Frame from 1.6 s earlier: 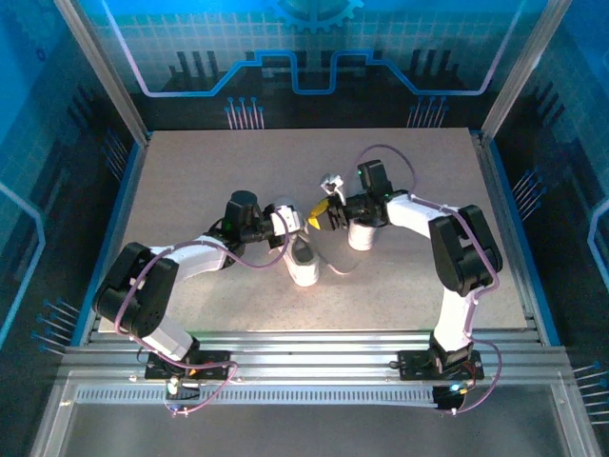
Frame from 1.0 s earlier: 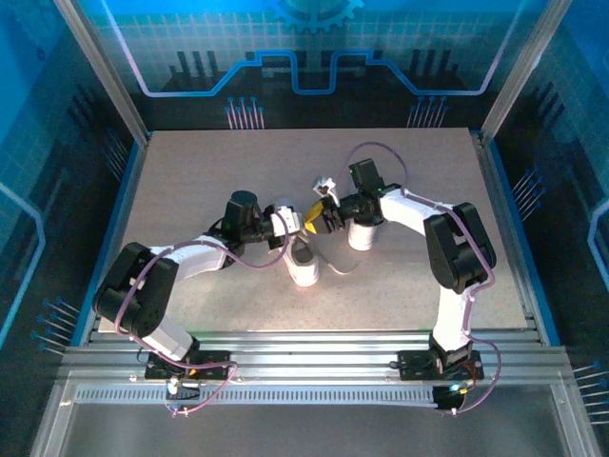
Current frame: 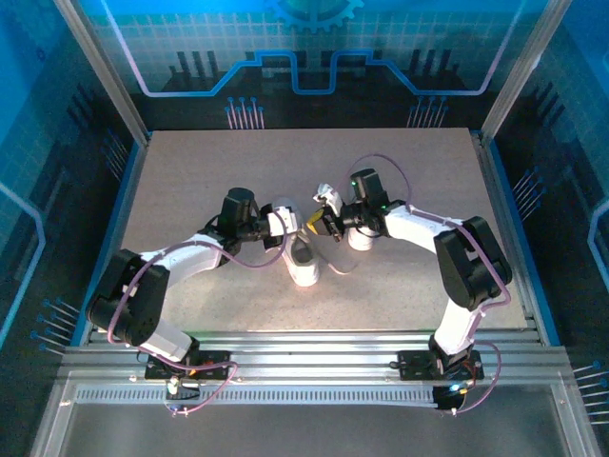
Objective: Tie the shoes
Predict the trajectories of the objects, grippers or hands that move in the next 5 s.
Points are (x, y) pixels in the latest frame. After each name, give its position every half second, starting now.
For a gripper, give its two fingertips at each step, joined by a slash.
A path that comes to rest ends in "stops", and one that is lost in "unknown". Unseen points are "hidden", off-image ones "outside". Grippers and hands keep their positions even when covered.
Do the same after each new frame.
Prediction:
robot's left gripper: (300, 222)/(300, 223) (300, 223)/(300, 223) (298, 224)/(298, 224) (296, 223)/(296, 229) (290, 209)/(293, 227) (300, 213)/(301, 230) (302, 226)/(302, 226) stops
robot's right gripper: (309, 225)/(309, 225) (306, 234)/(310, 221) (300, 227)/(300, 227) (304, 228)/(304, 228) (307, 227)/(307, 227) (307, 227)/(307, 227) (307, 227)/(307, 227) (319, 226)/(323, 216) (309, 232)/(311, 221) (306, 230)/(308, 219) (302, 228)/(303, 217)

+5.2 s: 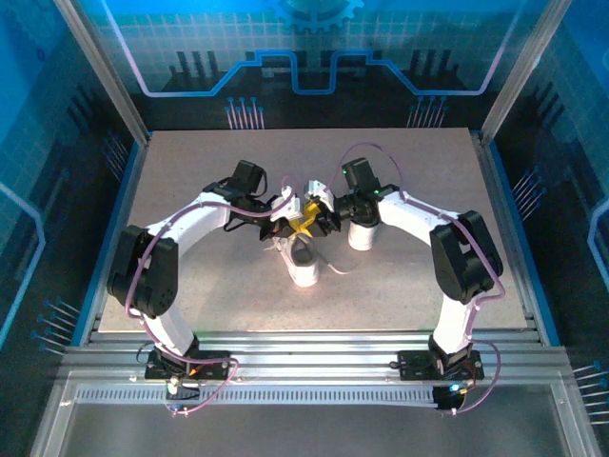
robot's left gripper: (300, 230)/(300, 231) (296, 227)/(296, 228) (291, 225)/(291, 226) (296, 221)/(296, 221) (297, 219)/(297, 219) (298, 219)/(298, 219) (287, 212)/(293, 226) (289, 205)/(294, 225) (299, 210)/(300, 229) stops

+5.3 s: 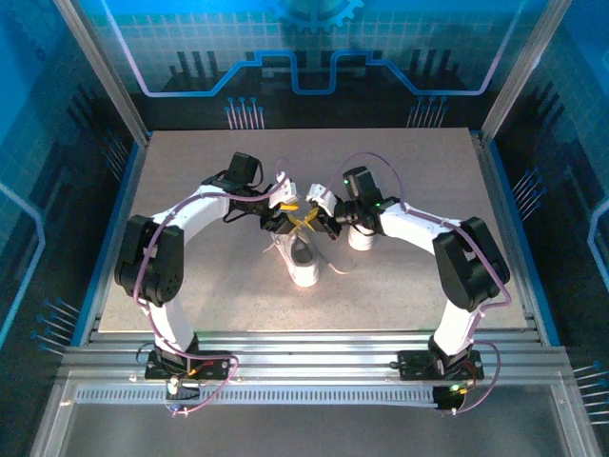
robot's left gripper: (297, 209)/(299, 225) (299, 213)/(301, 225) (301, 221)/(301, 222) (299, 224)/(299, 224) (303, 223)/(304, 223) (302, 222)/(302, 222) (300, 222)/(300, 223) (295, 224)/(295, 224) stops
robot's right gripper: (306, 221)/(306, 221) (306, 221)/(306, 221) (306, 219)/(306, 219) (307, 221)/(307, 221) (306, 232)/(306, 232) (309, 237)/(310, 230) (311, 208)/(313, 201) (303, 226)/(303, 216) (299, 228)/(299, 223) (299, 234)/(298, 226) (301, 231)/(302, 220)

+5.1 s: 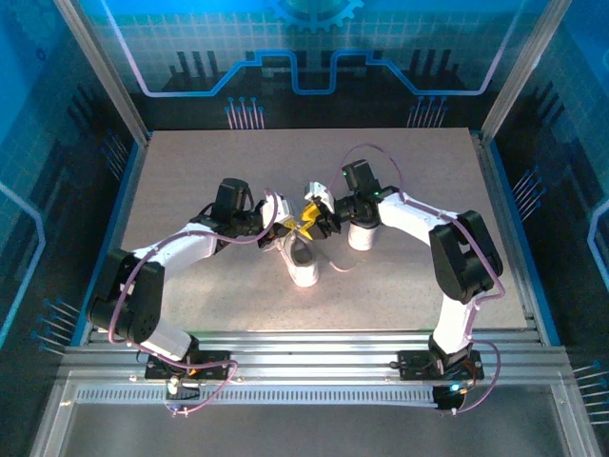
robot's left gripper: (294, 225)/(295, 225) (295, 225)/(295, 225) (296, 221)/(296, 221) (299, 220)/(299, 220) (296, 227)/(296, 227) (286, 223)/(293, 231) (277, 225)/(284, 228) (273, 218)/(284, 227) (288, 211)/(292, 230) (296, 227)/(295, 245) (296, 232)/(296, 237)
robot's right gripper: (301, 231)/(301, 220) (298, 229)/(298, 223) (299, 229)/(299, 228) (302, 228)/(302, 228) (299, 234)/(299, 234) (299, 241)/(299, 241) (299, 242)/(299, 242) (299, 241)/(299, 241) (301, 238)/(301, 238) (302, 232)/(302, 232) (303, 230)/(303, 230)

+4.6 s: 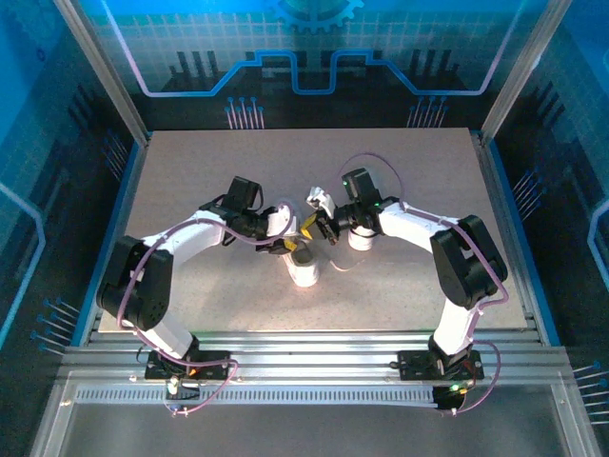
robot's left gripper: (296, 230)/(295, 246) (296, 232)/(296, 236) (293, 219)/(294, 233) (300, 230)/(299, 241) (300, 235)/(300, 236) (299, 223)/(299, 224) (294, 221)/(294, 221) (297, 222)/(298, 225) stops

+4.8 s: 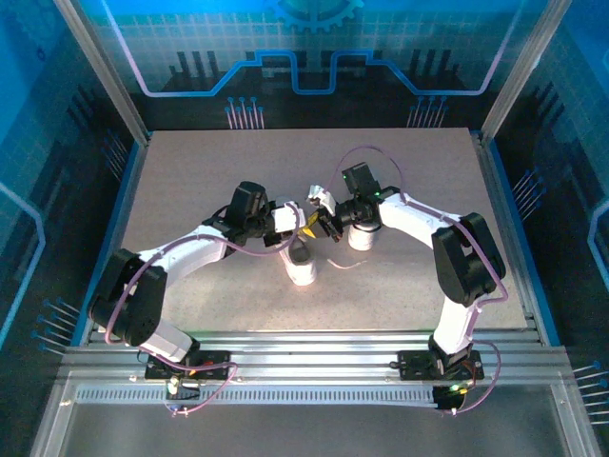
robot's left gripper: (296, 217)/(298, 228) (297, 219)/(298, 227) (299, 224)/(299, 224) (297, 224)/(297, 224) (295, 223)/(295, 224) (296, 224)/(296, 225) (296, 225)/(296, 225) (295, 224)/(295, 224) (291, 217)/(294, 227) (272, 226)/(277, 236) (272, 244)/(277, 258)
robot's right gripper: (305, 230)/(305, 230) (304, 233)/(304, 233) (301, 236)/(301, 236) (314, 236)/(315, 228) (310, 215)/(311, 209) (302, 226)/(302, 219) (299, 232)/(298, 224) (298, 228)/(298, 228) (300, 224)/(300, 224) (300, 220)/(300, 220) (301, 218)/(301, 218)

